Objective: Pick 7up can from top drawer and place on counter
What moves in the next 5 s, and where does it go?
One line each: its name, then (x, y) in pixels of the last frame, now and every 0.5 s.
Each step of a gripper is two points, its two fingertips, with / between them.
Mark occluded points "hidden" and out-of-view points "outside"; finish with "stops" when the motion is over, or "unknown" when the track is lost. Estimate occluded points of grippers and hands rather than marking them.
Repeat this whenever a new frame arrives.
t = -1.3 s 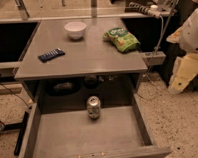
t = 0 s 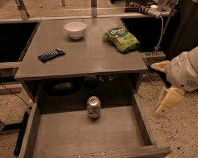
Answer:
robot gripper with yellow fingers: (151, 66)/(156, 116) (141, 71)/(145, 121) (132, 75)/(137, 124) (124, 80)/(129, 125) (115, 85)/(118, 126) (107, 89)/(108, 127) (100, 91)/(99, 127) (98, 92)/(95, 125) (95, 95)/(92, 120) (92, 98)/(90, 115) (91, 96)/(89, 112)

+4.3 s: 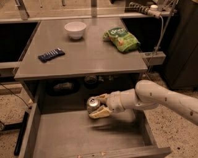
silver-green 7up can: (93, 108) (93, 105) (92, 103) (92, 98) (90, 80) (90, 60) (88, 43) (88, 37) (90, 40) (91, 47) (92, 49)
robot gripper with yellow fingers: (92, 99)/(90, 116) (91, 97)/(89, 113) (91, 94)/(89, 110) (89, 88)/(88, 104) (88, 69)/(88, 86) (88, 49)/(88, 65) (88, 32)/(87, 45) (88, 26)/(86, 39) (89, 31)/(87, 42) (89, 38)/(87, 49) (90, 40)/(87, 51)

